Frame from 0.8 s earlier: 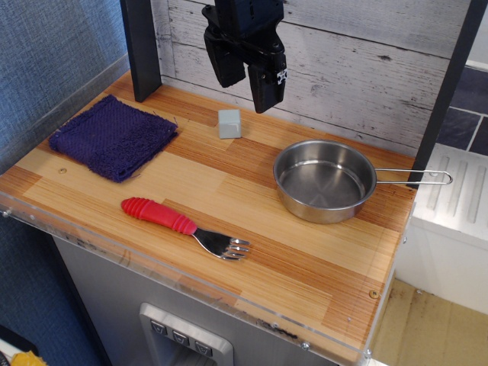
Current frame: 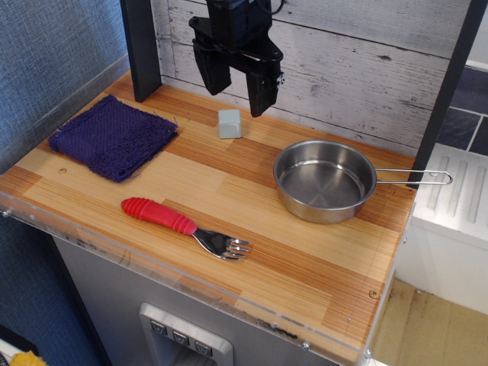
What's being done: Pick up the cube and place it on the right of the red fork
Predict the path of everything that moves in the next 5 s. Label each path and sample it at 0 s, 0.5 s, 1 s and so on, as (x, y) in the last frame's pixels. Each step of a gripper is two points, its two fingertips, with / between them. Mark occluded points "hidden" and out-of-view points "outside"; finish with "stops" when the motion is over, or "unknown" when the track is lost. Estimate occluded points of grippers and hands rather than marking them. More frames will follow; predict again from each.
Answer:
small gray cube: (230, 124) (230, 124) (230, 124) (230, 124) (223, 122) (223, 124) (224, 105) (225, 64) (233, 118) (244, 190) (263, 227)
black robot gripper: (219, 91)/(261, 114) (218, 98)/(266, 109) (213, 111)/(265, 117) (202, 122)/(252, 130) (201, 130)/(237, 137) (205, 133)/(237, 140) (209, 113)/(238, 121) (211, 74)/(241, 83) (218, 123)/(251, 141) (230, 190)/(261, 217) (251, 223)/(276, 253)

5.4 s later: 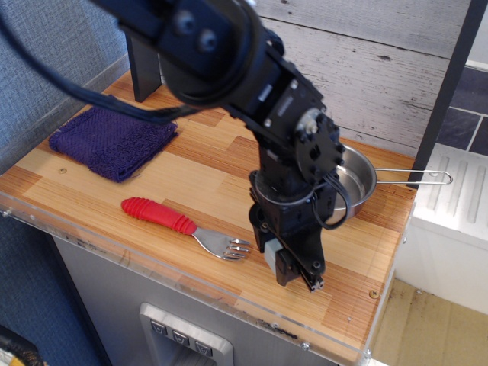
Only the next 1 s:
small gray cube: (278, 256) (287, 268) (288, 271)
black robot gripper: (268, 250)/(289, 282) (272, 253)/(297, 290) (267, 244)/(297, 294)

